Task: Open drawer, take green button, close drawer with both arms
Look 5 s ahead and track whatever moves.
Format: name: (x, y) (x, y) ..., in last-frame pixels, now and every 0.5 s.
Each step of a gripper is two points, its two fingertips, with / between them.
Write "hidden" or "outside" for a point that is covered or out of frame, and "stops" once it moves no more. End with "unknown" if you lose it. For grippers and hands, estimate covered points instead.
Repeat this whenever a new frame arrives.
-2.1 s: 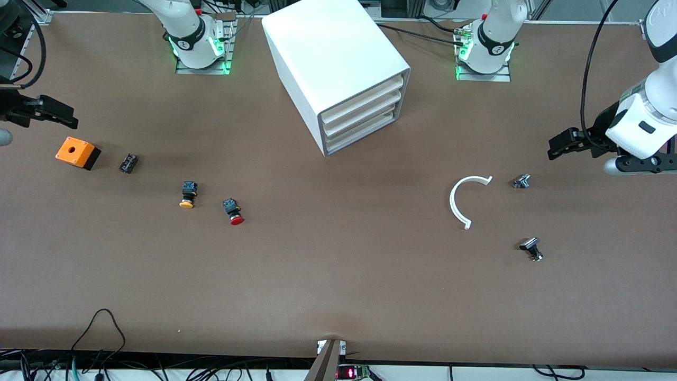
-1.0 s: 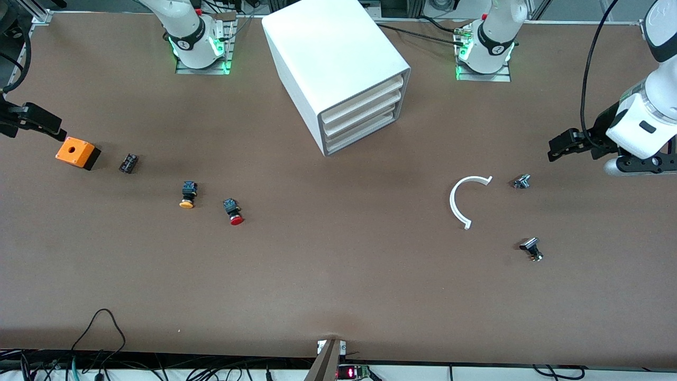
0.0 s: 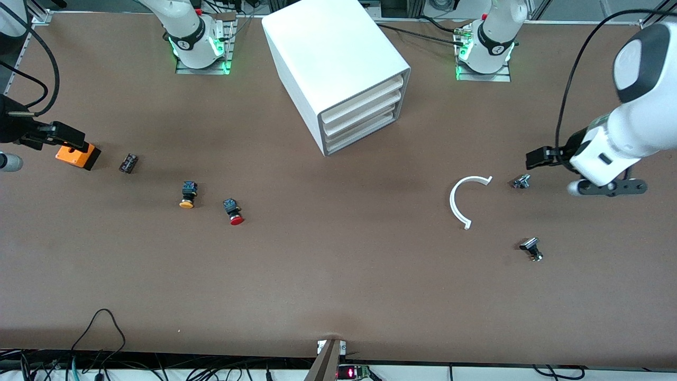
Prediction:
white drawer: (346, 106) (346, 106) (346, 106) (346, 106) (346, 106) (346, 106) (346, 106) (357, 121) (368, 137) (376, 147) (376, 147)
robot's left gripper: (529, 165)/(567, 164) (477, 166)/(507, 167) (410, 158)/(431, 157) (376, 133)/(393, 136) (369, 113)/(385, 119) (364, 113)/(375, 118) (364, 115)/(370, 118) (386, 153)/(389, 155) (392, 165)/(399, 169) (412, 196)/(430, 203) (474, 204)/(498, 217)
robot's right gripper: (43, 146)/(85, 149) (47, 147)/(89, 149) (70, 162)/(109, 163) (107, 179)/(144, 177) (148, 191)/(185, 185) (164, 191)/(200, 183) (173, 190)/(209, 182) (192, 193)/(228, 182) (240, 191)/(273, 174) (292, 183)/(317, 157) (332, 170)/(342, 140)

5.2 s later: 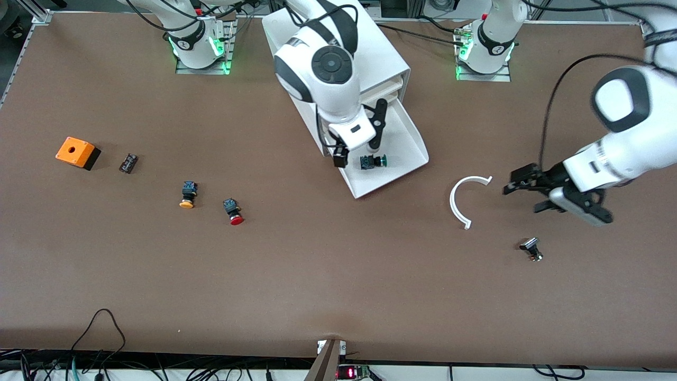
green push button: (373, 162) (373, 162) (373, 162) (373, 162) (373, 162) (373, 162) (380, 158) (332, 183) (277, 208) (251, 206) (257, 212)
robot's left gripper: (503, 193)/(531, 210) (562, 165)/(602, 180) (556, 162)/(600, 169) (568, 160)/(612, 165) (575, 154)/(614, 157) (572, 153)/(612, 157) (571, 153)/(611, 157) (571, 153)/(611, 157) (567, 155)/(606, 159) (554, 160)/(591, 164) (519, 181)/(553, 188)
robot's right gripper: (343, 163)/(349, 134) (360, 166)/(364, 138) (359, 168)/(361, 142) (365, 168)/(366, 142) (368, 171)/(368, 147) (368, 169)/(367, 158) (374, 167)/(374, 156) (337, 181)/(344, 169) (256, 210)/(269, 204) (239, 206)/(253, 204) (250, 211)/(263, 210)

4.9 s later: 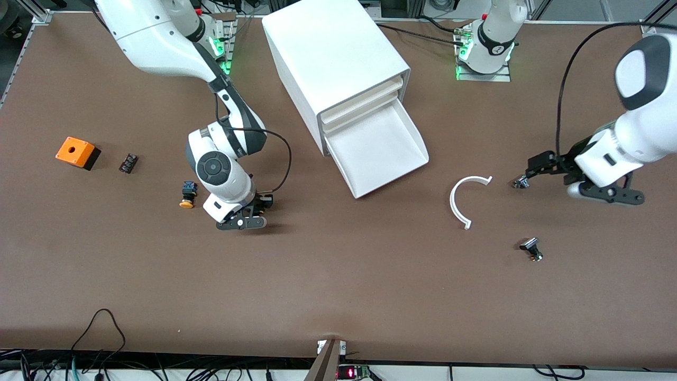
white drawer: (376, 147) (376, 147) (376, 147) (376, 147) (369, 138) (351, 114) (348, 109) stops
robot's left gripper: (528, 175)/(563, 181) (476, 200)/(508, 205) (436, 205)/(466, 205) (402, 197)/(429, 194) (386, 182)/(411, 177) (361, 152)/(386, 146) (357, 145)/(380, 136) (420, 192)/(447, 187) (523, 167)/(560, 171) (547, 139)/(589, 144) (550, 137)/(592, 142)
robot's right gripper: (249, 210)/(261, 209) (252, 212)/(268, 212) (243, 215)/(271, 216) (212, 212)/(243, 216) (146, 194)/(180, 203) (83, 178)/(122, 186) (39, 152)/(83, 151) (47, 131)/(89, 131) (49, 128)/(91, 128) (50, 131)/(92, 132) (51, 135)/(93, 137)

